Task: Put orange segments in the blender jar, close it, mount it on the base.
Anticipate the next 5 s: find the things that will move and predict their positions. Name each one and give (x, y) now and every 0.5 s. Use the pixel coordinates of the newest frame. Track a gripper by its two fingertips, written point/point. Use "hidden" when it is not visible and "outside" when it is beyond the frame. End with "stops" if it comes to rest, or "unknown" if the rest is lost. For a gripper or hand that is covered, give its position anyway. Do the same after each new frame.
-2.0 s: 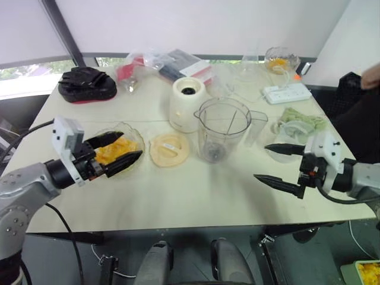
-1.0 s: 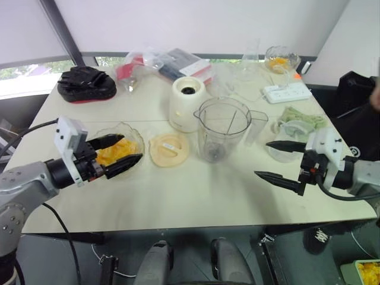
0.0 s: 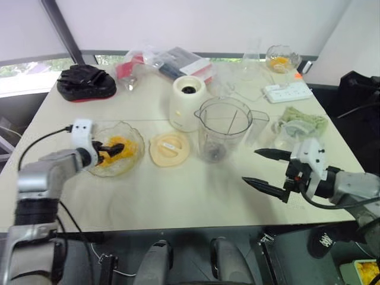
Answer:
left gripper: (123, 145)/(119, 150) (128, 132)/(120, 141) (127, 133)/(117, 146) (128, 133)/(118, 145) (128, 135)/(119, 145) (128, 137)/(120, 145) (130, 137)/(121, 148) (131, 137)/(123, 145) (134, 138)/(126, 147) (138, 139)/(130, 148) (140, 140)/(132, 148)

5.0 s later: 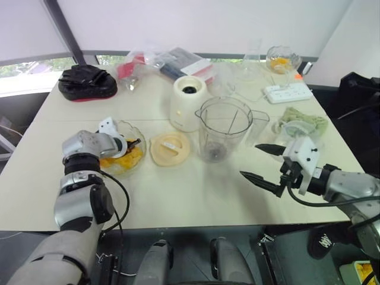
orange segment: (131, 150) (119, 133) (131, 113) (166, 52) (210, 64) (216, 138) (217, 153) stops
left gripper: (140, 140)/(132, 148) (123, 125)/(119, 129) (130, 103)/(128, 109) (169, 34)/(167, 39) (212, 17)/(210, 22) (227, 39)/(228, 44) (209, 73)/(210, 76) (195, 113)/(197, 116) (181, 154)/(183, 156) (179, 151)/(183, 157) (176, 148)/(183, 158)
right gripper: (255, 146)/(239, 172) (253, 147)/(239, 173) (250, 145)/(236, 170) (251, 145)/(235, 170) (255, 150)/(236, 172) (260, 155)/(236, 175) (269, 155)/(250, 170) (286, 157)/(274, 163) (303, 159)/(297, 156) (310, 154)/(305, 151) (315, 151)/(311, 147)

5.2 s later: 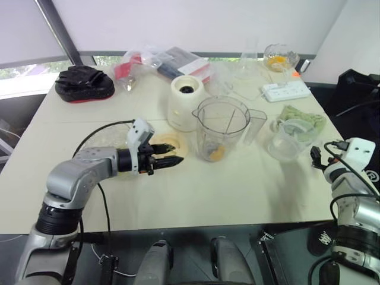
clear plastic measuring cup: (292, 141) (294, 140) (295, 140) (294, 120) (292, 87) (280, 82) (269, 84) (259, 87) (258, 88) (270, 82) (288, 80)
left gripper: (175, 147)/(183, 159) (173, 146)/(182, 158) (171, 145)/(181, 156) (172, 144)/(181, 155) (173, 143)/(182, 154) (173, 143)/(182, 154) stops
right gripper: (318, 149)/(313, 146) (319, 143)/(315, 142) (322, 138)/(318, 138) (325, 113)/(320, 115) (329, 74)/(324, 75) (315, 55)/(309, 58) (306, 56)/(300, 59) (296, 57)/(290, 60) (296, 57)/(290, 61) (308, 59)/(302, 62) (327, 72)/(321, 74)

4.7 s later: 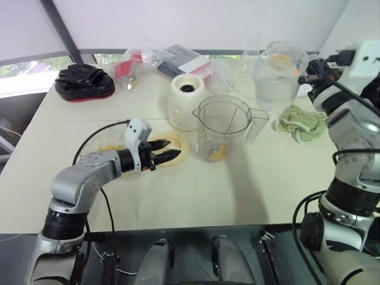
clear plastic measuring cup: (279, 78) (292, 91) (298, 131) (298, 134) (295, 138) (294, 139) (294, 139) (295, 139) (300, 140) stops
left gripper: (171, 142)/(181, 151) (171, 142)/(181, 151) (170, 143)/(180, 153) (171, 143)/(181, 153) (171, 142)/(181, 153) (171, 142)/(182, 152) (169, 138)/(179, 149) (164, 128)/(170, 141) (162, 126)/(165, 139) (164, 134)/(164, 149) (165, 139)/(161, 153)
right gripper: (318, 61)/(312, 62) (328, 86)/(323, 88) (324, 132)/(319, 131) (323, 136)/(318, 136) (322, 141)/(315, 141) (318, 147)/(312, 146) (309, 154)/(301, 156) (286, 159)/(272, 170) (250, 155)/(236, 170) (234, 158)/(220, 173) (235, 156)/(221, 170)

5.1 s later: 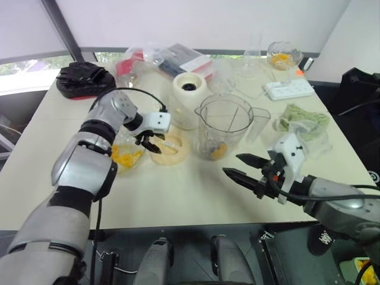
pale yellow blender lid: (169, 149) (169, 149) (169, 149) (169, 149) (170, 150) (170, 150) (180, 147) (176, 137) (169, 129) (165, 120) (172, 101)
left gripper: (165, 140)/(161, 153) (164, 139)/(158, 152) (169, 137)/(165, 148) (171, 143)/(166, 152) (171, 143)/(168, 151) (172, 144)/(170, 150) (183, 140)/(181, 146) (178, 131)/(176, 137) (171, 123)/(170, 130) (168, 116)/(166, 123) (173, 96)/(172, 104)
right gripper: (236, 156)/(222, 169) (235, 160)/(223, 173) (237, 162)/(224, 175) (239, 162)/(226, 174) (242, 160)/(228, 171) (245, 157)/(230, 169) (247, 153)/(232, 164) (261, 143)/(243, 151) (266, 134)/(248, 138) (260, 128)/(246, 129) (252, 126)/(245, 127)

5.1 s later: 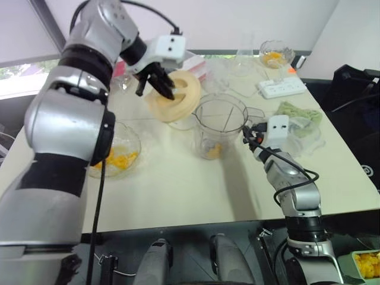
orange segment: (214, 151) (208, 153) (209, 156) (210, 158) (211, 159) (213, 160) (216, 160) (220, 162) (216, 160) (211, 158) (209, 147)
clear blender jar: (221, 126) (215, 128) (216, 131) (217, 133) (218, 134) (220, 135) (223, 135) (225, 136) (221, 135) (216, 132) (214, 123)
pale yellow blender lid: (173, 96) (209, 85) (218, 102) (221, 117) (218, 121) (220, 122) (224, 122) (226, 122) (221, 121) (216, 116) (214, 107)
left gripper: (175, 91)/(173, 100) (211, 80)/(208, 87) (220, 97)/(217, 105) (223, 113)/(220, 120) (221, 117)/(218, 124) (223, 118)/(221, 124) (228, 118)/(226, 123) (231, 119)/(229, 123) (233, 120)/(233, 126) (242, 87)/(246, 94) (198, 106)/(202, 110)
right gripper: (250, 126)/(245, 126) (243, 129)/(239, 129) (245, 132)/(241, 133) (246, 134)/(242, 135) (247, 135)/(242, 136) (249, 135)/(244, 137) (252, 135)/(247, 136) (255, 134)/(249, 135) (251, 132)/(246, 134) (246, 129)/(241, 131) (242, 120)/(237, 121)

